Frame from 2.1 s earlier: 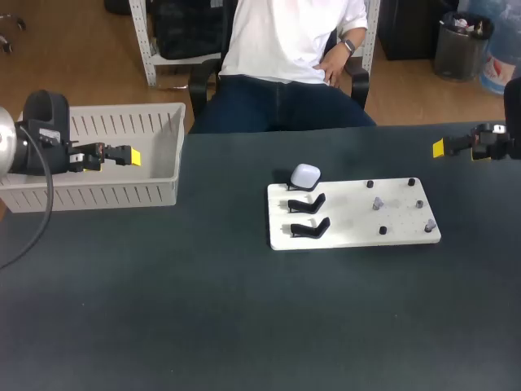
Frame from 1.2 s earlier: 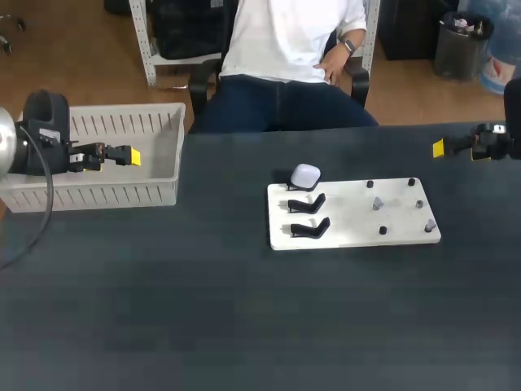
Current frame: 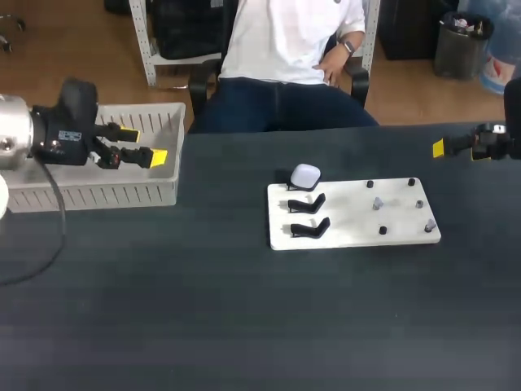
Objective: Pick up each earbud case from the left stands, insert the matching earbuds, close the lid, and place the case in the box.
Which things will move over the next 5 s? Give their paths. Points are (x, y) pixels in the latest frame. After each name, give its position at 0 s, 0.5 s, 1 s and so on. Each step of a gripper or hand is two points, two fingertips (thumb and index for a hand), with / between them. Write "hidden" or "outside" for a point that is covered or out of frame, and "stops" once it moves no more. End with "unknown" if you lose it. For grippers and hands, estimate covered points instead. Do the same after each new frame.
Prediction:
hand on the right: (313, 68)/(326, 81) (313, 67)/(326, 81) (313, 67)/(326, 81) (313, 67)/(326, 81) (313, 67)/(326, 81) (313, 67)/(326, 81) (313, 67)/(326, 81) (313, 67)/(326, 81) (313, 67)/(326, 82) (314, 68)/(326, 82) (345, 83)/(357, 99)
robot's left gripper: (138, 136)/(163, 156) (156, 133)/(163, 171) (157, 130)/(164, 169) (172, 139)/(178, 178) (221, 139)/(223, 172) (248, 144)/(251, 175) (250, 146)/(254, 176) (262, 153)/(270, 183) (281, 160)/(289, 188) (295, 165)/(302, 189) (303, 171)/(309, 191)

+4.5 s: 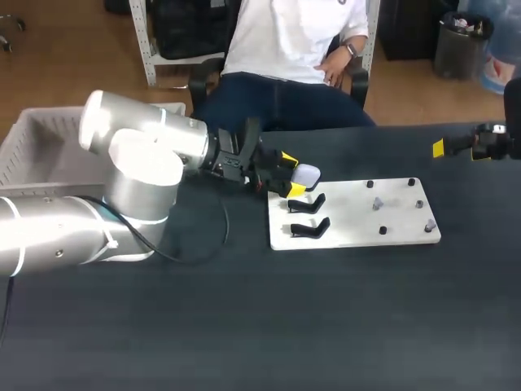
lavender earbud case: (305, 176) (305, 176) (305, 176) (305, 174) (303, 168) (308, 150) (331, 144) (345, 145) (347, 143) (336, 138) (319, 132)
hand on the left: outside outside (366, 107)/(370, 122) (375, 96)/(375, 116) (378, 82)/(374, 99) stops
hand on the right: (314, 68)/(326, 82) (345, 83)/(357, 99) (375, 97)/(388, 116) (366, 89)/(374, 113) (369, 86)/(382, 112) stops
robot's left gripper: (295, 165)/(302, 189) (303, 171)/(309, 191) (305, 176)/(309, 188) (308, 179)/(309, 186) (306, 173)/(307, 179) (307, 150)/(309, 157) (337, 145)/(338, 154) (352, 151)/(353, 160) (354, 152)/(355, 162) (340, 144)/(341, 153) (324, 139)/(326, 148)
robot's right gripper: (437, 153)/(473, 156) (437, 153)/(473, 156) (437, 153)/(473, 156) (437, 153)/(473, 156) (437, 153)/(473, 156) (434, 153)/(470, 156) (386, 160)/(420, 160) (365, 157)/(398, 157) (359, 150)/(390, 150) (379, 146)/(411, 143) (405, 179)/(441, 174)

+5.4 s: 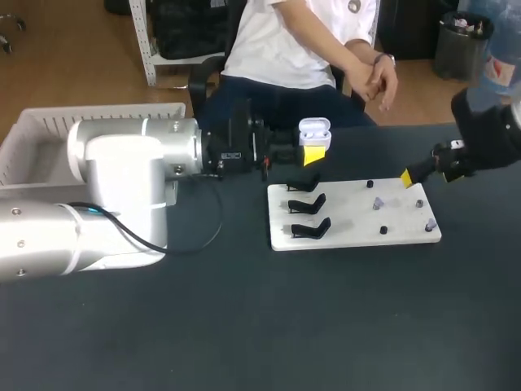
lavender earbud: (431, 224) (431, 224) (431, 224) (431, 224) (431, 224) (431, 224) (431, 224) (432, 224) (433, 223) (431, 217) (418, 193)
robot's left gripper: (322, 140)/(323, 149) (329, 143)/(331, 152) stops
robot's right gripper: (407, 183)/(446, 178) (421, 205)/(464, 203) (430, 225)/(476, 218) (425, 238)/(473, 221) (417, 238)/(462, 218) (421, 233)/(447, 221) (426, 234)/(446, 225) (430, 231)/(443, 225) (431, 230)/(438, 227) (427, 218)/(435, 216) (413, 194)/(423, 192)

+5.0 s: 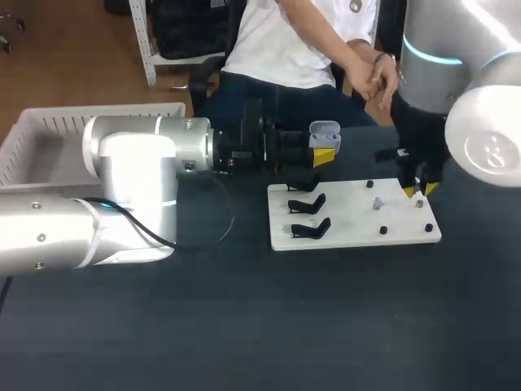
lavender earbud: (418, 193) (416, 187) (413, 171) (398, 159) (387, 154) (367, 140) (338, 123) (332, 129) stops
hand on the right: (370, 81)/(382, 108) (370, 81)/(382, 108) (371, 81)/(382, 108) outside outside (346, 8)/(353, 2) outside (284, 3)/(276, 12) (283, 2)/(274, 9) (283, 1)/(274, 6) (291, 3)/(283, 10)
robot's right gripper: (413, 194)/(423, 192) (412, 187)/(422, 186) (414, 172)/(425, 174) (389, 154)/(398, 159) (390, 159)/(399, 164) (362, 138)/(371, 143) (334, 125)/(342, 130) (331, 131)/(339, 135) stops

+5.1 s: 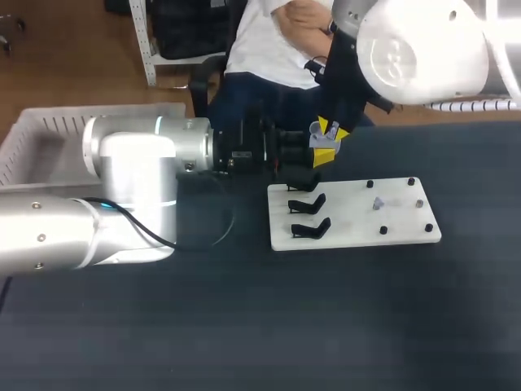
hand on the left: outside outside outside outside outside (396, 94)/(394, 121) (382, 94)/(379, 120) (350, 97)/(345, 120) (286, 115)/(281, 127) (302, 90)/(296, 105) (338, 53)/(332, 76)
hand on the right: (293, 4)/(286, 11) (295, 15)/(287, 26) (296, 21)/(289, 32) outside outside (370, 91)/(379, 116) (366, 92)/(373, 116) (359, 93)/(364, 116) (350, 98)/(360, 116) (346, 85)/(352, 99) (343, 68)/(343, 78)
robot's right gripper: (331, 134)/(339, 139) (329, 138)/(337, 143) (317, 133)/(339, 145) (313, 131)/(367, 143) (332, 142)/(388, 150) (349, 159)/(403, 170) (378, 194)/(428, 207) (361, 200)/(407, 210) (362, 202)/(403, 208) (368, 205)/(391, 208) (372, 206)/(389, 209)

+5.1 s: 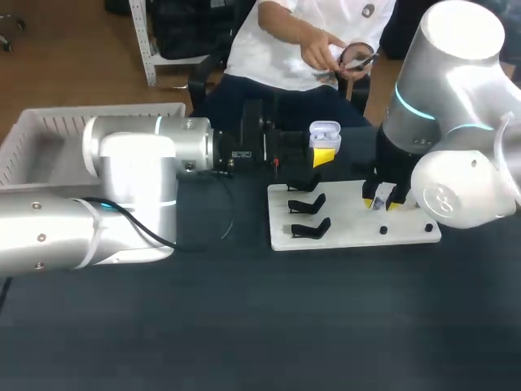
lavender earbud: (378, 203) (378, 203) (379, 198) (380, 182) (376, 161) (366, 156) (359, 156) (335, 135) (327, 131) (325, 134) (324, 134)
black smartphone: (361, 63) (374, 45) (375, 42) (376, 38) (374, 36) hidden hidden hidden hidden hidden hidden
hand on the left: (345, 46)/(339, 70) (346, 96)/(343, 110) (347, 100)/(344, 112) (346, 100)/(344, 112) (346, 101)/(343, 112) (345, 101)/(342, 112) (344, 101)/(342, 112) outside outside outside outside
hand on the right: (342, 64)/(341, 73) (354, 48)/(380, 54) (355, 48)/(383, 49) (356, 48)/(385, 43) (355, 48)/(383, 42) outside outside outside outside outside outside
robot's right gripper: (372, 206)/(388, 208) (374, 208)/(387, 210) (376, 207)/(384, 208) (379, 185)/(388, 185) (371, 160)/(380, 157) (363, 156)/(372, 153) (353, 156)/(361, 152) (330, 138)/(337, 133) (322, 132)/(329, 127) stops

